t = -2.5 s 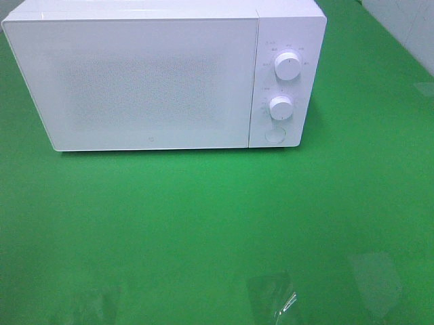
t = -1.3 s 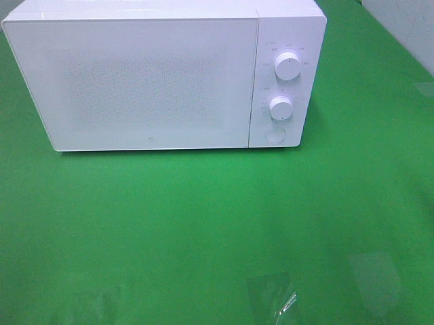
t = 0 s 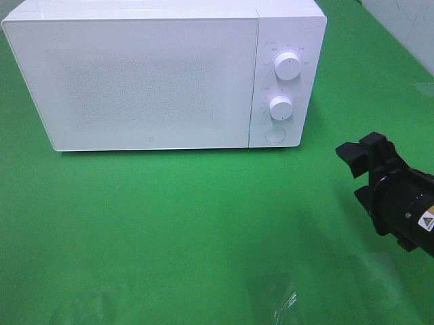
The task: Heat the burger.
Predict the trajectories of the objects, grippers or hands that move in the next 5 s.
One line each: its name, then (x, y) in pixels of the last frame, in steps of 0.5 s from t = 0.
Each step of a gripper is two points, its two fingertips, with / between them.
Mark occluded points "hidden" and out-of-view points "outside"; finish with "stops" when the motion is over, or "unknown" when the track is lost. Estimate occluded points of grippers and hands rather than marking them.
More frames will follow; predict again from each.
white microwave door: (138, 85) (138, 85) (138, 85) (138, 85) (138, 85) (138, 85) (138, 85) (125, 108) (97, 136) (81, 146) (81, 146)
right gripper: (340, 147)/(338, 153) (309, 126)/(308, 131) (293, 131)/(293, 136) (280, 139)/(280, 145) (275, 136)/(275, 141) (274, 134)/(274, 139) (274, 133)/(274, 138) (274, 133)/(274, 138) (274, 133)/(274, 138) (264, 136)/(265, 142) (250, 149)/(250, 155)

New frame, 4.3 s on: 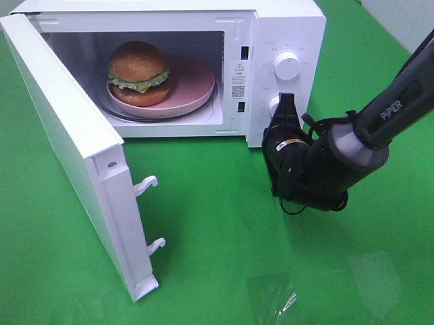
right gripper: (274, 133)/(274, 138) (250, 142)/(251, 148) (250, 160)/(248, 167) (237, 177)/(238, 189) (287, 183)/(288, 197) (313, 184)/(312, 200) (289, 163)/(287, 182) (256, 133)/(258, 154) (220, 113)/(224, 136) (197, 108)/(201, 133) (183, 105)/(183, 133)

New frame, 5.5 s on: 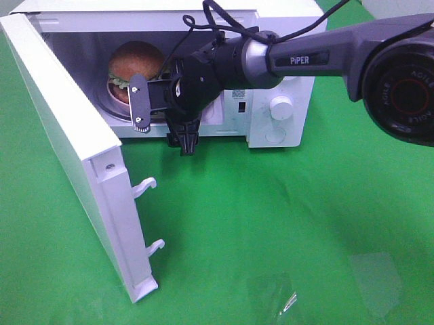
pink plate: (161, 86) (162, 87) (167, 93) (163, 102) (166, 112) (188, 126) (232, 143) (276, 159) (335, 158) (394, 158) (430, 157)
burger with lettuce: (139, 74) (140, 74) (146, 79) (142, 91) (141, 104) (160, 118) (202, 131) (244, 144) (316, 145) (388, 145) (431, 146)
right gripper: (175, 103)/(172, 135) (178, 102)/(174, 124) (184, 109)/(179, 125) (184, 120)/(180, 135) (192, 129)/(189, 144) (223, 146)/(219, 161) (275, 166)/(272, 184) (328, 186)/(324, 207) outside outside outside

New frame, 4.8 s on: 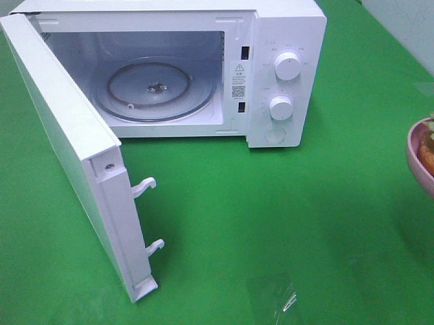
pink plate: (430, 157) hidden hidden hidden (431, 231) (430, 216) stops
right gripper: outside outside (433, 212)/(430, 233) (432, 211)/(429, 230) (427, 207)/(422, 225) (411, 193)/(398, 216) outside outside outside outside outside

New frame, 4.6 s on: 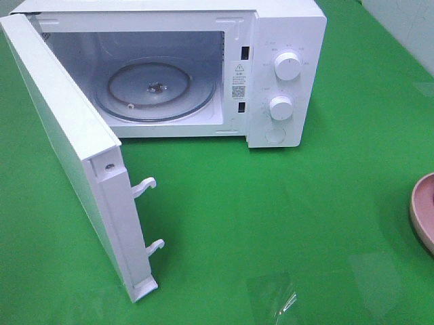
white microwave door: (81, 146) (81, 146) (81, 146) (81, 146) (81, 146) (81, 146) (81, 146) (81, 146) (81, 146) (103, 133) (127, 109)
left gripper: outside outside outside outside outside outside outside outside (29, 108)/(32, 115) (73, 117)/(75, 124) (122, 103)/(125, 109)

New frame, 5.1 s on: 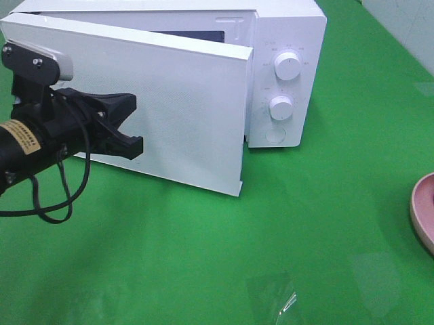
white microwave door: (132, 104) (137, 89) (137, 88) stops
left gripper: (132, 98)/(135, 104) (165, 80)/(167, 86) (180, 64)/(183, 69) (196, 63)/(200, 69) (207, 62)/(211, 67) (213, 58)/(217, 63) (222, 73)/(226, 79) (256, 132)/(262, 139) (212, 181)/(219, 188) outside outside

